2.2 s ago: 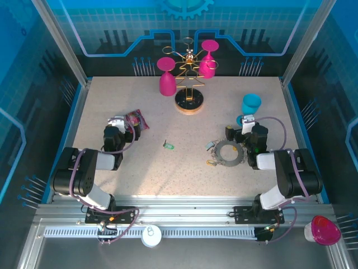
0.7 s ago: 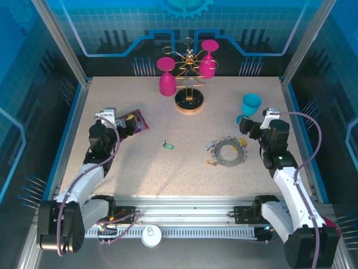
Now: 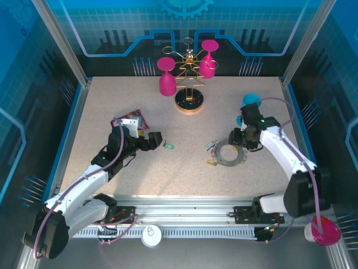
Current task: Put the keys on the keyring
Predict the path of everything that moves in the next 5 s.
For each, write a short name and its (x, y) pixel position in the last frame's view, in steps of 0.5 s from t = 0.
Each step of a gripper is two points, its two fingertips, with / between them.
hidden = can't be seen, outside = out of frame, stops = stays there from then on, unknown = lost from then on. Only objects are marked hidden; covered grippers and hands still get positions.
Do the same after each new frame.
metal keyring disc with tagged keys: (229, 152) (229, 152) (229, 152) (229, 152) (229, 152) (229, 151) (225, 146) (201, 134) (190, 140) (179, 145) (174, 148)
robot's left gripper: (144, 132)/(160, 133) (149, 127)/(165, 127) (149, 127)/(165, 127) (149, 127)/(165, 127) (149, 127)/(165, 127) (148, 127)/(165, 127) (147, 125)/(163, 125) (148, 121)/(161, 130) (162, 132)/(166, 143) (168, 137)/(169, 144) (168, 137)/(169, 144)
robot's right gripper: (232, 142)/(242, 144) (226, 138)/(233, 139) (228, 137)/(232, 137) (230, 139)/(232, 139) (233, 139)/(233, 139) (234, 140)/(235, 140) (228, 132)/(229, 132) (204, 128)/(205, 128) (185, 136)/(185, 136) (177, 142)/(177, 141) (173, 143)/(173, 142)

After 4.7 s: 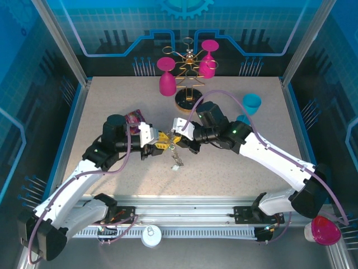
robot's left gripper: (169, 139)/(169, 146) (167, 136)/(169, 142) (167, 138)/(168, 143) (167, 142)/(167, 142) (167, 144)/(167, 144) (168, 142)/(168, 142) (169, 143)/(169, 143) (169, 142)/(169, 142) (157, 135)/(162, 144) (159, 140)/(166, 153) (163, 137)/(169, 154)
robot's right gripper: (175, 141)/(175, 141) (173, 144)/(173, 144) (171, 143)/(171, 143) (170, 143)/(170, 142) (180, 143)/(182, 134) (176, 142)/(177, 138) (172, 144)/(172, 139) stops

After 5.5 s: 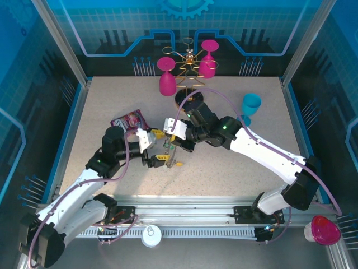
robot's left gripper: (166, 136)/(170, 155) (166, 140)/(169, 155) (168, 144)/(170, 159) (165, 144)/(168, 157) (162, 136)/(169, 153) (166, 138)/(170, 153) (166, 141)/(170, 156) (160, 134)/(165, 145) (164, 137)/(168, 145) (167, 139)/(169, 144) (168, 142)/(168, 142)

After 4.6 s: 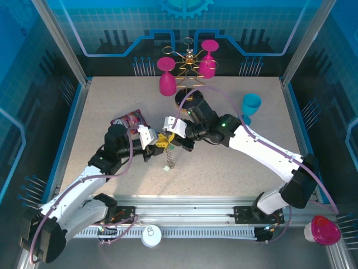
robot's right gripper: (170, 140)/(170, 140) (170, 142)/(170, 139) (178, 144)/(180, 136) (174, 147)/(175, 142) (172, 145)/(172, 144) (172, 142)/(172, 142) (173, 144)/(173, 139) (175, 145)/(176, 140) (172, 144)/(172, 143) stops

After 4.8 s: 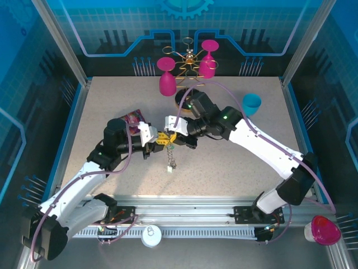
robot's right gripper: (172, 141)/(172, 141) (177, 147)/(177, 136) (175, 141)/(175, 135) (173, 139)/(173, 139) (172, 140)/(172, 139) (171, 140)/(171, 140) (177, 145)/(177, 138) (173, 142)/(173, 139) stops

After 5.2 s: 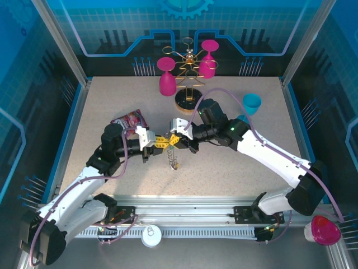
metal keyring disc with tagged keys: (171, 151) (171, 150) (169, 152) (169, 153) (168, 152) (165, 150) (156, 146) (149, 143) stops
robot's left gripper: (169, 143)/(169, 144) (168, 143)/(168, 143) (167, 144)/(167, 144) (167, 144)/(167, 144) (167, 144)/(167, 144) (166, 142)/(166, 142) (151, 138)/(151, 138) (140, 134)/(141, 134) stops
robot's right gripper: (171, 143)/(171, 143) (173, 145)/(173, 137) (171, 145)/(171, 139) (169, 144)/(169, 142) (168, 144)/(168, 144) (170, 143)/(171, 133) (175, 131)/(181, 128) (168, 145)/(174, 145) (164, 146)/(169, 146) stops

